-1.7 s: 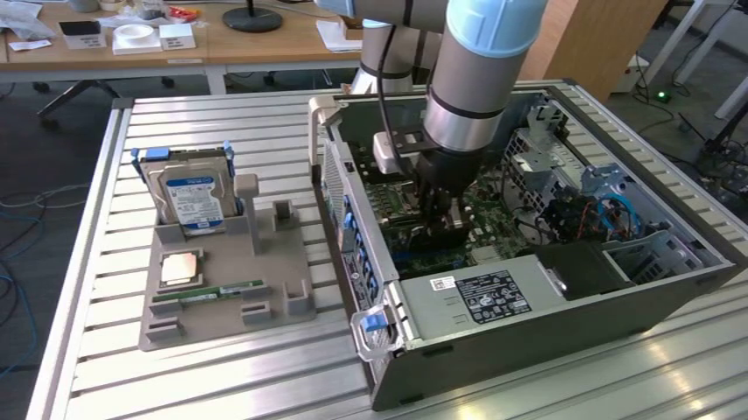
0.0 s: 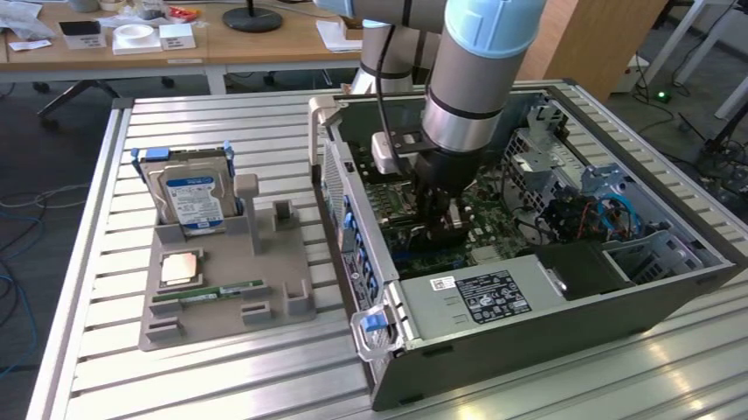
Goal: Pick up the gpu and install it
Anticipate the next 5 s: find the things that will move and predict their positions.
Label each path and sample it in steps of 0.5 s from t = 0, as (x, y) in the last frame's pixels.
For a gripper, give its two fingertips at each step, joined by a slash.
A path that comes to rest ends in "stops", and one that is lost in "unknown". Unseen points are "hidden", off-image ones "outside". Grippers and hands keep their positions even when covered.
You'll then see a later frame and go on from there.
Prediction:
robot gripper: (432, 240)/(429, 228) (434, 235)/(430, 222) (436, 228)/(431, 213) (437, 216)/(432, 202) (439, 211)/(434, 197) (439, 208)/(435, 194) (439, 208)/(435, 194) (439, 207)/(435, 195) stops

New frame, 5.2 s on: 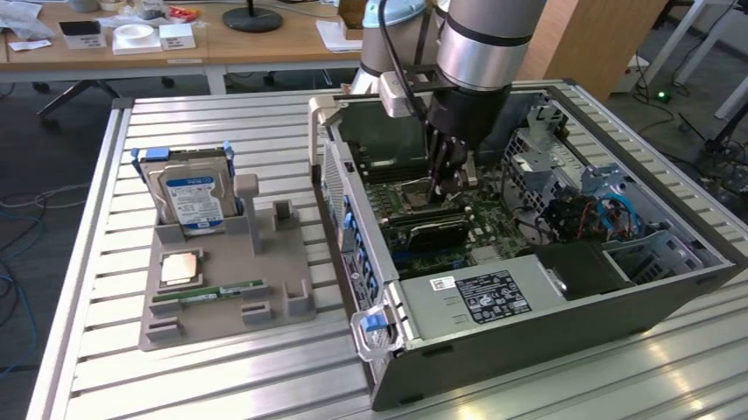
robot gripper: (436, 202)/(435, 198) (434, 204)/(433, 201) (433, 208)/(432, 204) (431, 211)/(430, 208) (431, 211)/(430, 208) (430, 210)/(429, 207) (429, 210)/(428, 207) (428, 212)/(427, 209) stops

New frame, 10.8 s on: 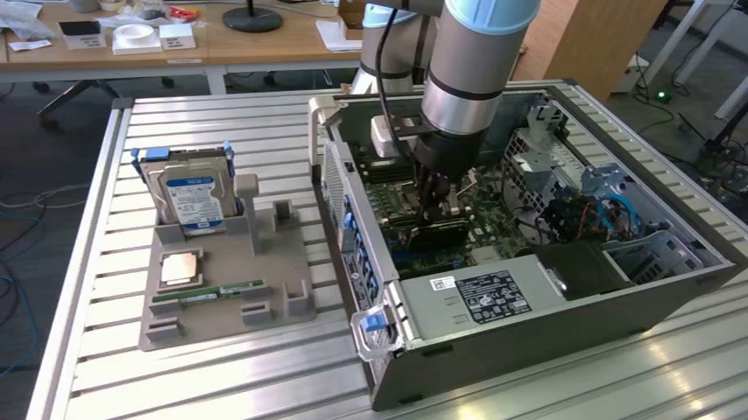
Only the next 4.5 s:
robot gripper: (423, 224)/(422, 220) (423, 225)/(422, 221) (422, 225)/(421, 222) (422, 225)/(421, 222) (422, 223)/(421, 220) (423, 219)/(422, 216) (425, 213)/(424, 210) (427, 207)/(426, 203) (429, 200)/(428, 197) (431, 194)/(430, 190)

